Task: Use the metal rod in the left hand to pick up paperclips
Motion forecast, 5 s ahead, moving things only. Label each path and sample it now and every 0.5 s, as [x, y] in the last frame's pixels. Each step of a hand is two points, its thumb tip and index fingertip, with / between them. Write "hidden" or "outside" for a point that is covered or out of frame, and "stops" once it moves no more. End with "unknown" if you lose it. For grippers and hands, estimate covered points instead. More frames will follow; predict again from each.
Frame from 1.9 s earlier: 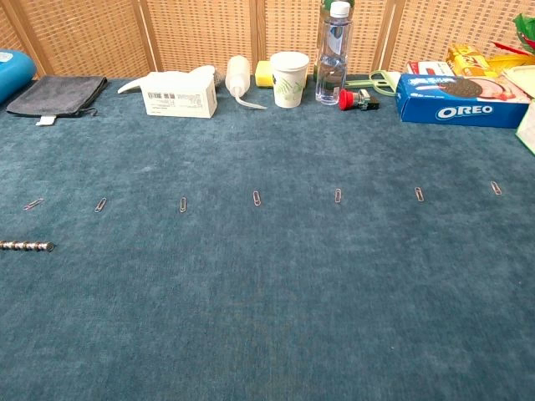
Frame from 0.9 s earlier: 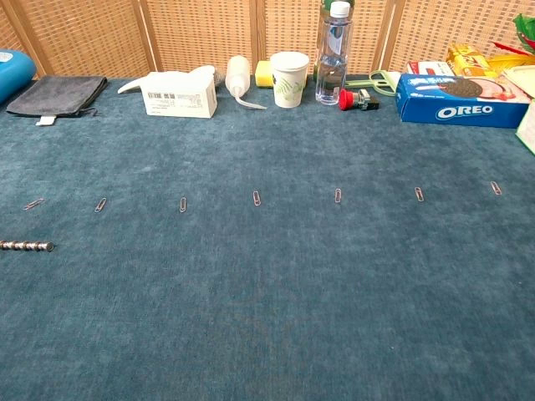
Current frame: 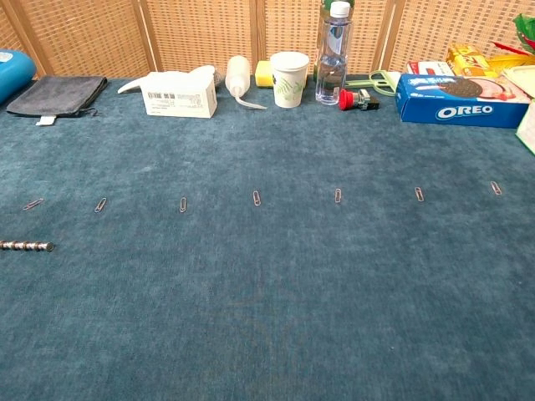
beaded metal rod: [25, 246] [25, 246] [25, 246] [25, 246] [25, 246] [25, 246] [24, 246] [25, 247] [23, 242] [14, 212] [6, 189]
left robot hand: outside outside outside outside [0, 253]/[1, 230] [0, 252]/[5, 236] [1, 249]/[10, 237] [3, 250]/[11, 241] [3, 252]/[9, 244] outside outside

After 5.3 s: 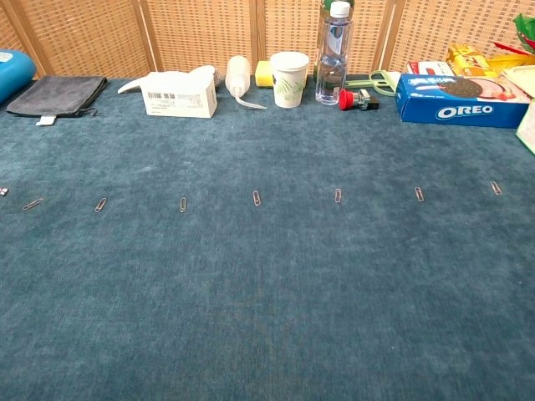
beaded metal rod: [0, 182] [0, 191] [1, 194] [22, 173] [55, 167] [72, 174] [81, 172] [119, 166] [151, 176] [159, 181] [186, 168]
metal paperclip: [33, 204] [33, 204] [32, 201] [57, 179] [91, 175] [106, 183] [116, 180] [153, 176] [183, 186] [190, 192] [217, 180]
metal paperclip: [100, 205] [100, 205] [100, 205] [100, 205] [100, 205] [102, 201] [108, 192] [145, 187] [175, 198] [181, 202] [207, 191]
metal paperclip: [183, 205] [183, 205] [183, 205] [183, 205] [183, 205] [183, 205] [183, 205] [183, 205] [183, 204] [182, 203] [207, 191]
left robot hand: outside outside outside [11, 155]/[18, 148] [31, 163]/[39, 156] [50, 170]/[57, 163] [60, 167]/[67, 160] [99, 160]/[106, 154] [133, 170]/[140, 163] [141, 175]/[149, 168] [168, 161]/[175, 155]

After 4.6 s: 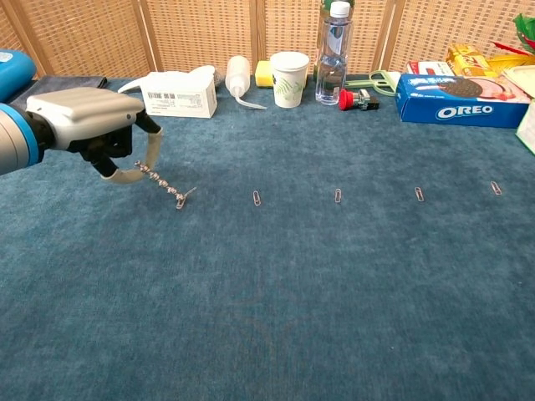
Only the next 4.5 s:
beaded metal rod: [160, 180] [193, 165] [225, 175] [230, 171] [222, 161] [166, 129] [156, 145] [158, 158] stops
metal paperclip: [191, 192] [223, 177] [253, 186] [258, 183] [249, 172] [194, 138] [166, 138] [157, 141] stops
metal paperclip: [181, 202] [213, 188] [243, 198] [249, 193] [241, 182] [186, 148] [169, 142] stops
metal paperclip: [181, 202] [214, 188] [244, 198] [250, 193] [242, 182] [187, 148] [170, 142] stops
metal paperclip: [257, 198] [257, 198] [257, 198] [255, 194] [242, 183] [187, 149] [171, 143] stops
left robot hand: [141, 175]/[149, 168] [175, 158]/[181, 152] [209, 167]/[215, 161] [215, 163]/[220, 157] [207, 154]/[212, 147] [149, 124]/[154, 117] [141, 124]/[153, 104] [117, 122]/[140, 72] [0, 121]/[17, 62] outside

